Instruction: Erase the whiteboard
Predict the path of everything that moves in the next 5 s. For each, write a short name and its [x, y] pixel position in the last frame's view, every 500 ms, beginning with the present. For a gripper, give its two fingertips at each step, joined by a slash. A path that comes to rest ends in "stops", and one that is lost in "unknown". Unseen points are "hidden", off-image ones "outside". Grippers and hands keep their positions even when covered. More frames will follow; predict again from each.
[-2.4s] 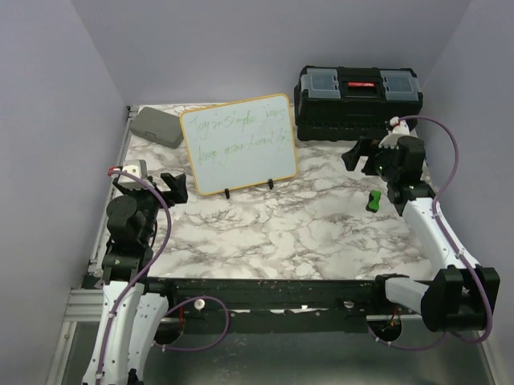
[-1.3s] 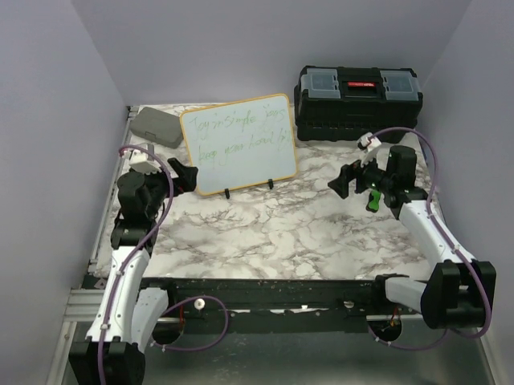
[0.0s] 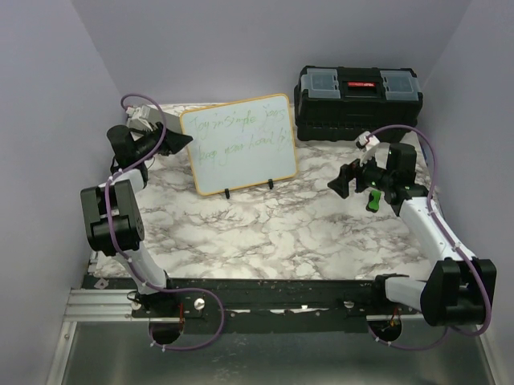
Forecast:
yellow-framed whiteboard: [240, 144] [240, 144] [242, 144] [244, 148] [248, 152] [250, 153] [250, 153] [250, 153] [249, 154] [252, 158] [260, 164]
robot's left gripper: [185, 136]/[189, 137] [189, 137]/[190, 136] [191, 138]/[191, 138] [196, 152]/[196, 152] [208, 168]/[208, 168] [209, 170]/[211, 170] [214, 170]/[216, 170] [217, 176]/[217, 176] [218, 178]/[218, 178] [221, 184]/[221, 184] [227, 189]/[227, 189]

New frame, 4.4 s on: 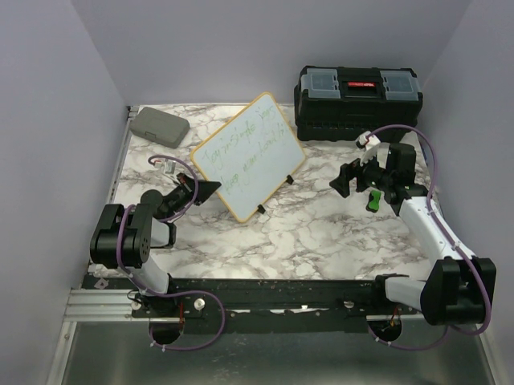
yellow-framed whiteboard: [250, 156] [260, 164] stops
green eraser: [373, 201] [373, 201] [373, 201] [373, 201] [373, 201] [374, 200] [374, 199] [372, 199] [370, 199] [368, 200] [363, 196]
robot's left gripper: [221, 182]/[221, 182] [227, 188]/[227, 188] [226, 191]/[229, 192] [220, 187]/[226, 189] [207, 181]/[219, 185] [203, 183]/[216, 186] [201, 183]/[214, 185] [202, 185]/[215, 186] [205, 188]/[217, 189] stops
robot's right gripper: [331, 182]/[351, 169] [331, 183]/[351, 170] [331, 183]/[351, 170] [340, 183]/[362, 173] [355, 194]/[380, 190] [365, 202]/[384, 201] [369, 197]/[381, 198] [367, 197]/[374, 196] [364, 198]/[370, 196] [363, 199]/[368, 198] [360, 200]/[365, 199]

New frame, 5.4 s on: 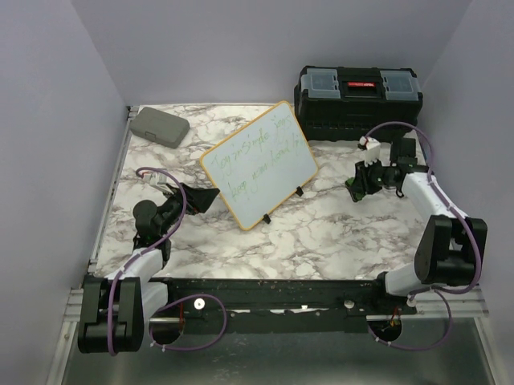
green eraser: [353, 189] [323, 173] [305, 178] [322, 188] [341, 213] [342, 213] [343, 213] [342, 213] [341, 211] [323, 189] [287, 163]
robot's right gripper: [350, 188]/[354, 186] [320, 174]/[321, 170] [302, 180]/[302, 175] [327, 203]/[331, 199] [336, 212]/[341, 208] [337, 212]/[346, 206] [335, 215]/[345, 208] [338, 214]/[345, 209] [340, 212]/[343, 210] [331, 191]/[332, 190] [283, 159]/[284, 159]

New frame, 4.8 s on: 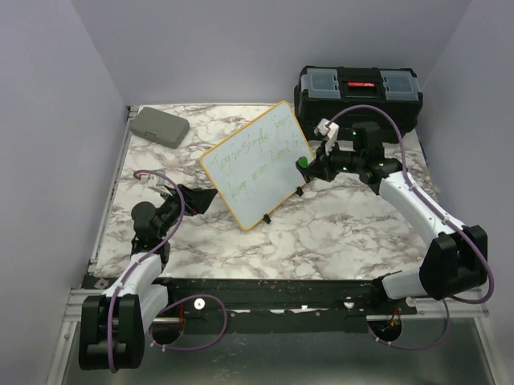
green eraser: [304, 168] [261, 154] [252, 157] [234, 164] [225, 168] [224, 168] [223, 165] [222, 163] [222, 159] [223, 168] [222, 165]
robot's left gripper: [203, 188]/[215, 188] [211, 186]/[216, 185] [221, 188]/[224, 188] [224, 188]/[224, 188] stops
robot's right gripper: [305, 170]/[305, 169] [261, 155]/[262, 154] [252, 159]/[253, 158] [235, 166]/[235, 165] [226, 169]/[227, 168] [225, 169]/[225, 168] [224, 160]/[225, 159] [223, 164]/[223, 163] [226, 158]/[226, 157] [224, 170]/[224, 169] [225, 164]/[226, 163]

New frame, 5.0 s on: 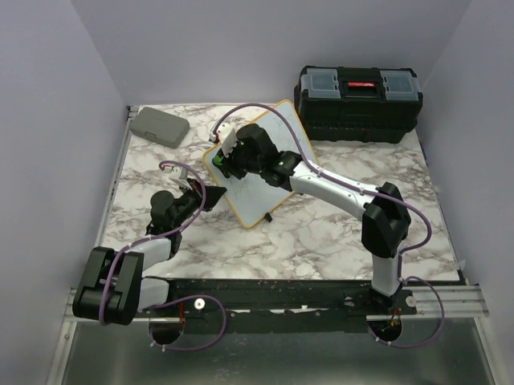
green eraser: [222, 165] [227, 172] [226, 171] [221, 165] [222, 167] [223, 168] [230, 177] [233, 174] [232, 182] [229, 178] [233, 184]
robot's right gripper: [225, 164]/[226, 163] [229, 173]/[229, 172] [229, 171]/[229, 170] [225, 164]/[226, 163] [225, 169]/[226, 168] [227, 167]/[227, 166] [232, 177]/[233, 176] [237, 172]/[237, 171] [234, 184]/[234, 183] [231, 175]/[232, 175] [233, 182]/[233, 181]

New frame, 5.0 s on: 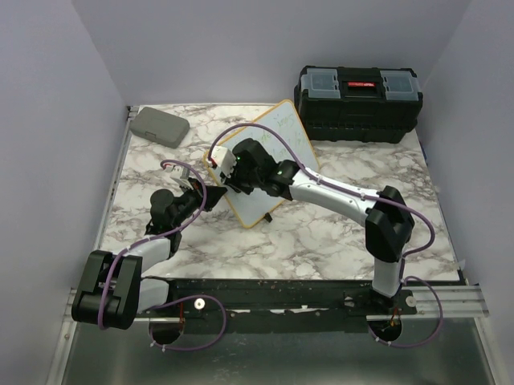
green eraser: [233, 184] [218, 167] [225, 160] [224, 168] [225, 166] [227, 160] [229, 155] [230, 163] [233, 162] [233, 162] [236, 157]
robot's right gripper: [233, 183]/[233, 182] [221, 167]/[221, 166] [230, 158]/[231, 157] [228, 166]/[228, 165] [230, 165]/[231, 164] [229, 156]/[229, 156] [231, 156]/[232, 155] [233, 161]/[234, 161] [234, 166]/[234, 165] [237, 157]/[238, 157] [238, 159]/[238, 158]

